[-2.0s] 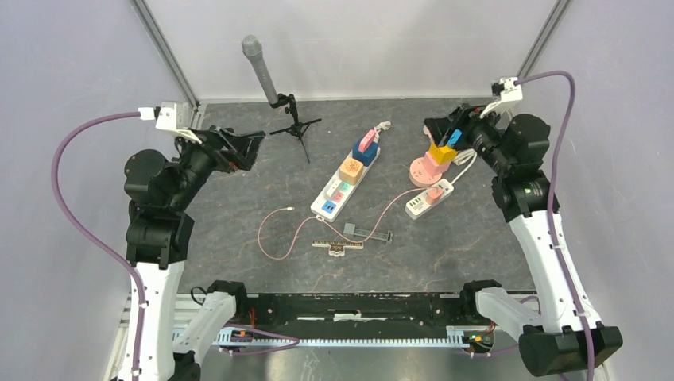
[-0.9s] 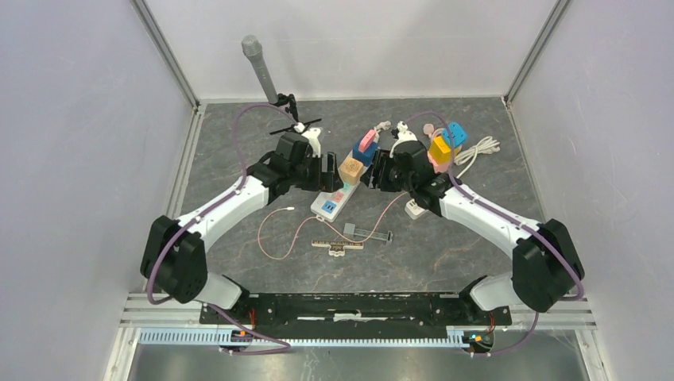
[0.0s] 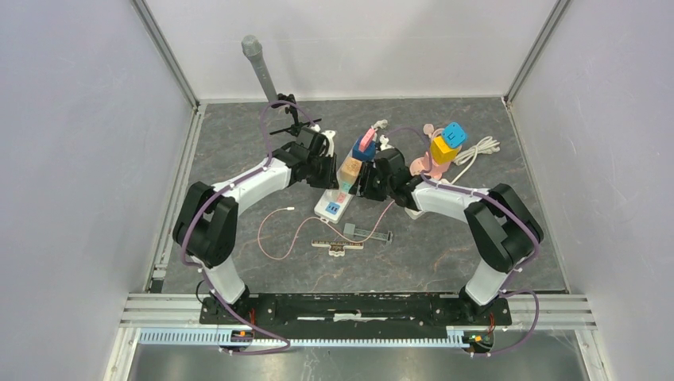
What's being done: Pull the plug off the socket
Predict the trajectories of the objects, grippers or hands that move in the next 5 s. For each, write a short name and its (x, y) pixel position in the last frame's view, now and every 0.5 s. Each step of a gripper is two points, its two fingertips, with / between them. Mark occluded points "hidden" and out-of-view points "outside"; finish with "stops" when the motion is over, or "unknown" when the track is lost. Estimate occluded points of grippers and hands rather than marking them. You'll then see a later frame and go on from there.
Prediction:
white plug adapter: (334, 192) (336, 193) hidden hidden hidden hidden (274, 190) (273, 195) stops
robot's left gripper: (334, 186)/(338, 187) (332, 191)/(345, 191) (341, 198)/(345, 199) (336, 200)/(340, 201) (334, 201)/(338, 202) (311, 187)/(316, 187) (274, 188)/(278, 186) (279, 194)/(285, 190) (253, 195)/(275, 186) (310, 161)/(335, 160) (342, 139)/(367, 142)
robot's right gripper: (351, 191)/(362, 193) (351, 194)/(362, 195) (350, 204)/(358, 204) (348, 204)/(351, 204) (346, 205)/(348, 205) (346, 204)/(353, 203) (339, 187)/(354, 181) (345, 204)/(359, 198) (352, 206)/(368, 201) (364, 187)/(382, 187) (375, 180)/(391, 182)

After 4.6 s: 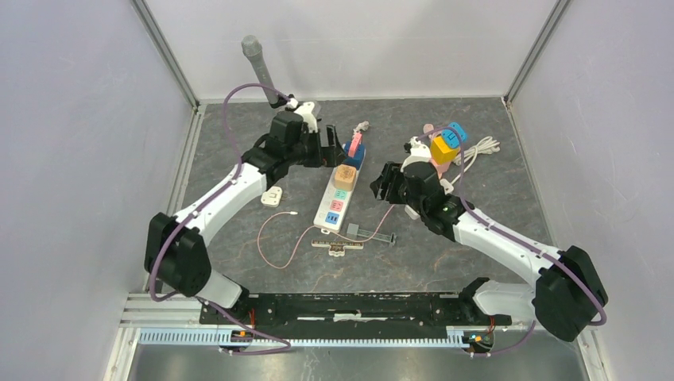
pink plug adapter: (355, 144) (355, 144) (355, 144) (355, 144) (355, 144) (353, 143) (351, 143) (353, 137) (348, 134) (316, 153) (297, 166)
robot's left gripper: (322, 155)/(347, 155) (346, 138)/(366, 141) (353, 141)/(356, 142) (351, 144)/(357, 145) (353, 145)/(356, 146) (351, 145)/(355, 146) (350, 145)/(354, 145) (348, 144)/(351, 144) (352, 124)/(356, 124) (312, 155)/(316, 155) (293, 169)/(297, 168)
robot's right gripper: (372, 184)/(388, 185) (373, 178)/(390, 180) (367, 169)/(381, 172) (358, 154)/(366, 157) (357, 156)/(363, 158) (360, 155)/(360, 155) (358, 154)/(359, 154) (356, 154)/(357, 154) (355, 152)/(356, 153) (343, 142)/(357, 141) (352, 189)/(368, 186)

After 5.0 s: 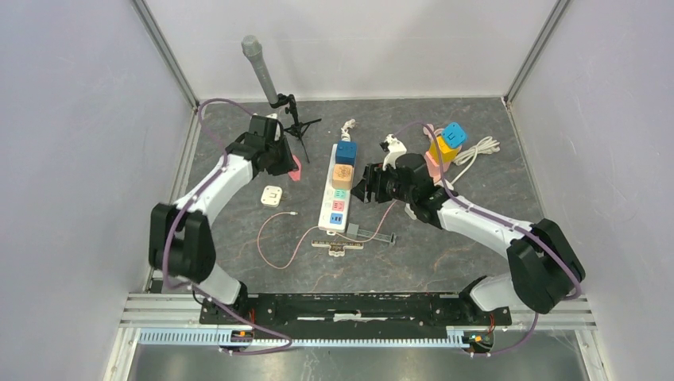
pink plug adapter: (295, 167) (288, 167) (283, 171) (281, 173) hidden hidden (281, 173) stops
grey metal bar: (371, 235) (371, 235) (371, 235) (371, 235) (371, 235) (371, 235) (374, 236) (381, 237) stops
robot's left gripper: (294, 169)/(297, 168) (288, 168)/(291, 167) (267, 174)/(280, 165) (275, 166)/(294, 157) (313, 199)/(330, 191) (319, 208)/(329, 203) (326, 211)/(336, 207) (332, 213)/(339, 209) stops
robot's right gripper: (352, 190)/(369, 187) (355, 190)/(371, 187) (355, 193)/(372, 190) (345, 193)/(368, 188) (334, 180)/(361, 176) (330, 179)/(352, 176) (336, 177)/(354, 175) (339, 182)/(357, 180) stops

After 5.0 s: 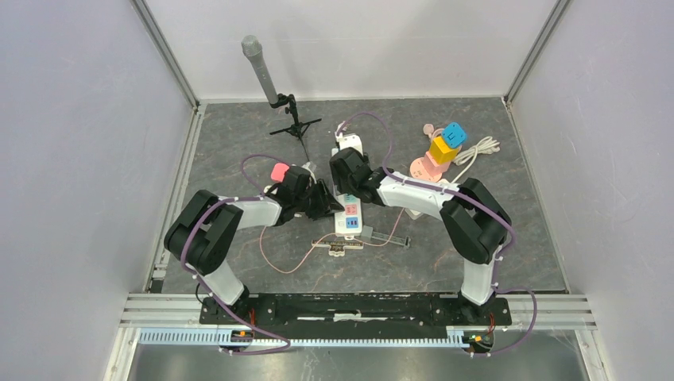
orange cube adapter: hidden hidden hidden (335, 161) hidden hidden (384, 169) (383, 166) (390, 162) stops
robot's left gripper: (334, 214)/(342, 211) (336, 215)/(344, 212) (337, 215)/(344, 212) (339, 214)/(346, 211) (328, 210)/(338, 207) (300, 191)/(323, 187) (275, 184)/(304, 181) (281, 182)/(308, 181) (302, 176)/(329, 176) (333, 154)/(359, 153) (344, 160)/(364, 161)
robot's right gripper: (340, 184)/(357, 179) (342, 185)/(360, 180) (344, 185)/(362, 180) (332, 165)/(351, 159) (366, 161)/(386, 158) (383, 161)/(401, 160) (376, 165)/(392, 165) (370, 159)/(392, 156) (367, 169)/(389, 163) (371, 196)/(388, 196) (361, 197)/(376, 198)

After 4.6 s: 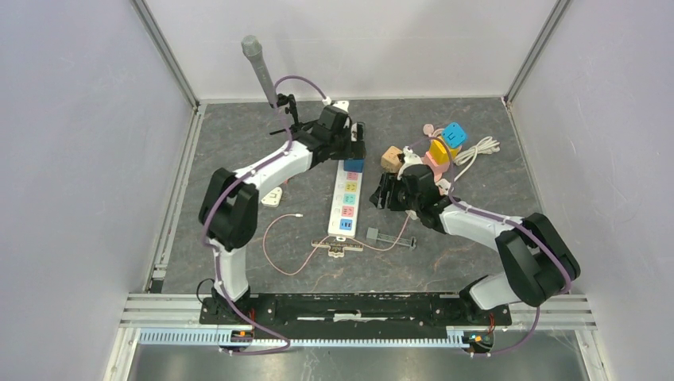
long white power strip: (347, 193) (344, 194) (342, 195) (340, 196) (338, 196) (336, 198) (334, 199) (334, 199) (331, 201) stops
dark blue cube adapter: (354, 160) (350, 161) (347, 162) (343, 163) (341, 163) (339, 164) (338, 165) stops
robot's left gripper: (339, 152)/(365, 152) (345, 161)/(363, 161) (338, 164)/(356, 164) (335, 164)/(353, 164) (334, 166)/(352, 164) (333, 166)/(352, 164) (331, 168)/(349, 167) stops
robot's right gripper: (371, 198)/(387, 198) (359, 200)/(374, 200) (349, 209)/(360, 208) (348, 211)/(353, 210) (348, 208)/(351, 208) (341, 208)/(349, 207) (340, 209)/(346, 208) (339, 208)/(346, 207) stops

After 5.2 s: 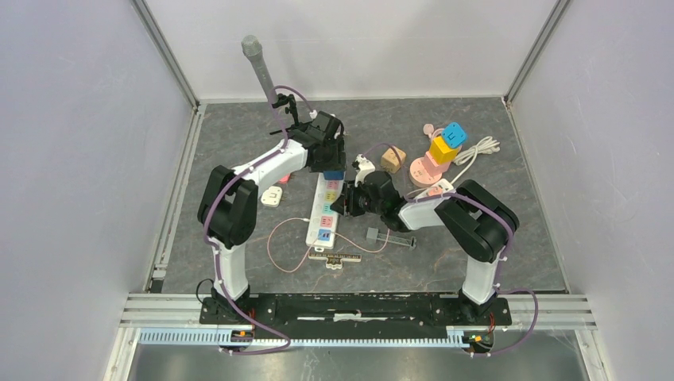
long white power strip: (326, 203) (324, 203) (321, 202) (321, 199) (319, 198) stops
dark blue cube adapter: (334, 168) (329, 168) (324, 167) (326, 164) (323, 163) (324, 163) (324, 163) (323, 163) (320, 164) (316, 166) hidden
robot's left gripper: (327, 170)/(345, 169) (323, 170)/(341, 168) (319, 169)/(336, 166) (321, 166)/(339, 164) (317, 166)/(335, 163) (319, 165)/(337, 164) (319, 166)/(337, 164) (317, 165)/(334, 162) (321, 164)/(340, 162) (309, 170)/(328, 170) (278, 196)/(298, 193)
robot's right gripper: (332, 207)/(340, 205) (333, 205)/(338, 204) (332, 203)/(336, 202) (331, 201)/(335, 200) (329, 199)/(333, 198) (329, 200)/(333, 199) (328, 200)/(333, 199) (328, 201)/(332, 200) (328, 197)/(332, 196) (331, 200)/(334, 199) (348, 187)/(362, 182)

